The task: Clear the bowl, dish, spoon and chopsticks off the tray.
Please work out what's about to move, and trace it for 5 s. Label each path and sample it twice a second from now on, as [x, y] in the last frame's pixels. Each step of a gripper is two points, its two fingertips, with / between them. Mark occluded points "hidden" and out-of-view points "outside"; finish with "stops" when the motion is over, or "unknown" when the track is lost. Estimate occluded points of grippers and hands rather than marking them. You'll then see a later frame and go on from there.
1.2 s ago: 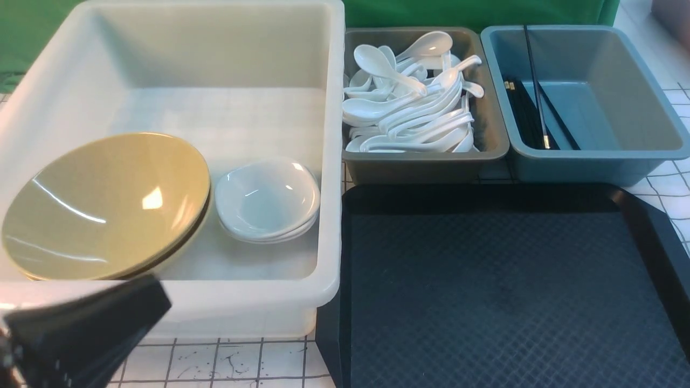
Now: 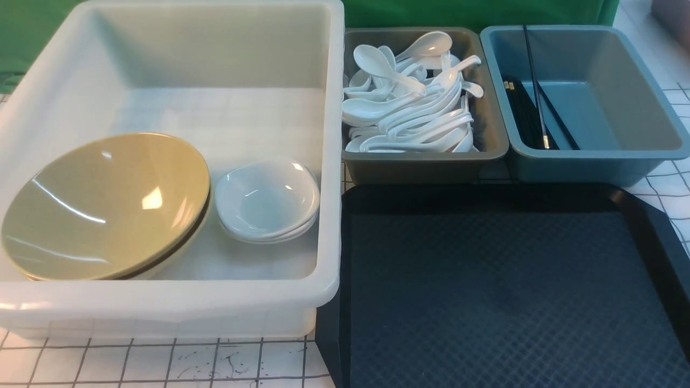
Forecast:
robot's left gripper: outside outside outside outside outside [57, 338]/[57, 338] [61, 354]/[62, 354] stops

